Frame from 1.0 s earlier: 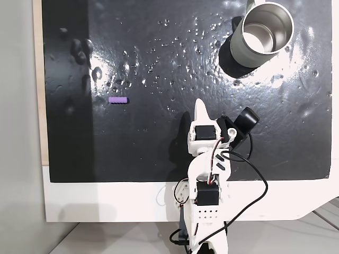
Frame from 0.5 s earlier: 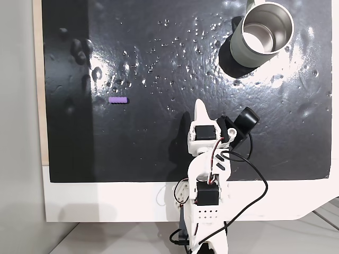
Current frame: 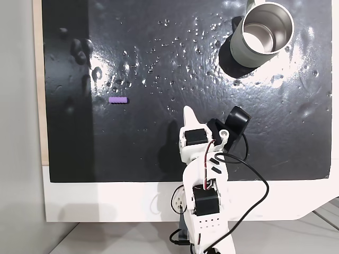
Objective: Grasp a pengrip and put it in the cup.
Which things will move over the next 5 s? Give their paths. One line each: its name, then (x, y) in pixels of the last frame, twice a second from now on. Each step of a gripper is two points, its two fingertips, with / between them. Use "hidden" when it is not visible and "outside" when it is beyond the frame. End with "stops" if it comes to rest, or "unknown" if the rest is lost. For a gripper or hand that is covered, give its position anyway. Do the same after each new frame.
purple pen grip: (118, 100) (118, 100) (118, 100) hidden hidden hidden hidden hidden hidden (204, 67) (268, 36)
gripper: (191, 107)/(191, 107) (166, 103)/(167, 100) (143, 92)/(145, 70) (131, 97)/(131, 80) (124, 99)/(123, 83) (122, 107)/(121, 94) (122, 107)/(121, 106) (107, 96)/(107, 95) (136, 79)/(136, 79) (211, 64)/(211, 63) (275, 35)/(275, 34)

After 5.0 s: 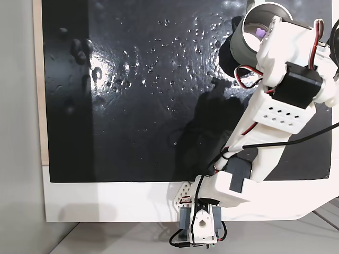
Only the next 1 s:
gripper: (275, 35)/(275, 34) (279, 31)/(279, 30) (281, 31)/outside

